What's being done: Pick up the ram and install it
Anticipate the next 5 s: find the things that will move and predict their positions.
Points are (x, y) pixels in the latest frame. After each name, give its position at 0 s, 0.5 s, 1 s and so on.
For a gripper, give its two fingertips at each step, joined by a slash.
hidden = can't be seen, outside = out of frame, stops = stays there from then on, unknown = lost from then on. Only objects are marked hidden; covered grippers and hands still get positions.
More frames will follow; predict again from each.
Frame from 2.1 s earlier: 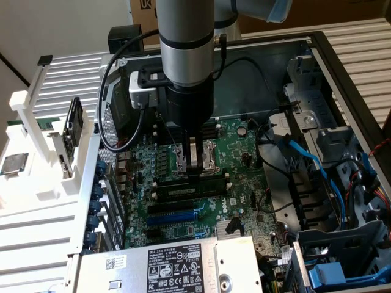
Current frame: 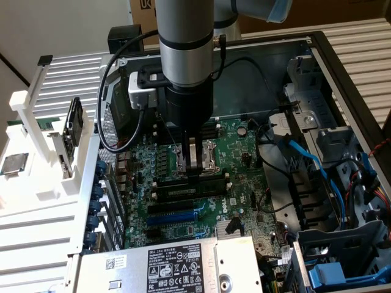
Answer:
black two-finger gripper: (193, 183)/(193, 179) (193, 183)/(193, 179) (193, 183)/(193, 179) (193, 183)/(193, 180) (193, 184)/(193, 180) (194, 184)/(194, 181) (194, 185)/(194, 181) (194, 185)/(194, 181) (193, 182)/(193, 179) (193, 178)/(193, 174) (193, 173)/(193, 170)

